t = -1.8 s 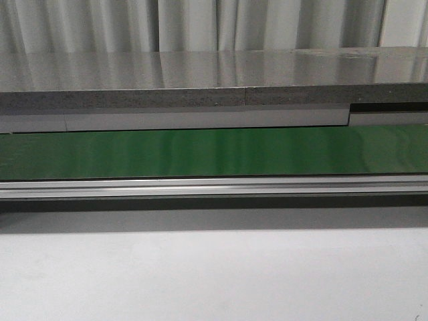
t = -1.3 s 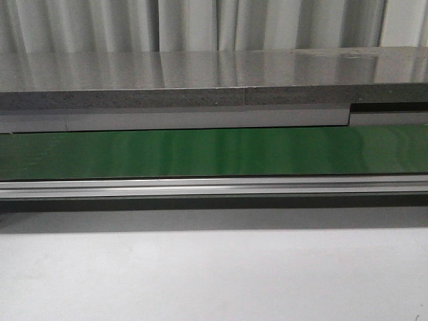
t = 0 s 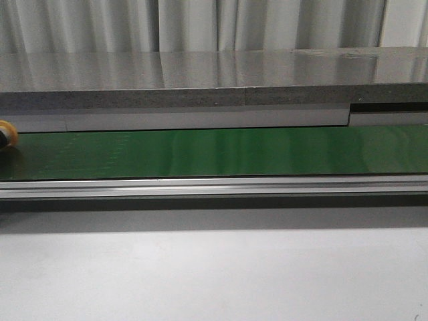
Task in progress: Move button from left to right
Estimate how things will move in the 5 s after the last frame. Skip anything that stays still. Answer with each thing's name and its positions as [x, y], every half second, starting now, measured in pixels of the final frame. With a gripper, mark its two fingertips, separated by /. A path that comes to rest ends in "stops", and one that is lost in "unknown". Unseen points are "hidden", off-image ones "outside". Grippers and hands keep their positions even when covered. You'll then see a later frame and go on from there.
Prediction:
black push button with yellow cap: [0, 140] [13, 143] [30, 145] [54, 145] [80, 144] [107, 144] [133, 143] [158, 143] [184, 142] [213, 141] [243, 141]
robot's right gripper: outside outside outside outside outside outside outside outside outside outside [312, 77]/[366, 88]

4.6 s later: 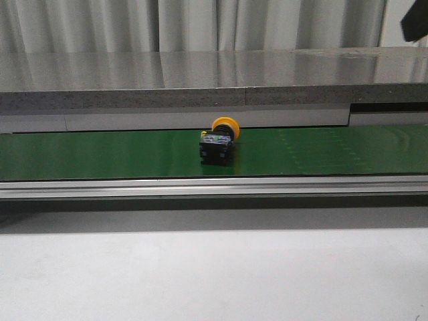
black push button with yellow cap: [219, 141] [249, 141] [272, 135] [295, 128] [308, 124] hidden hidden hidden hidden hidden hidden
robot's right gripper: [423, 26]/outside [294, 85]/[346, 95] [266, 107]/[313, 115] [275, 137]/[302, 140] [327, 91]/[355, 88] outside outside outside outside outside outside

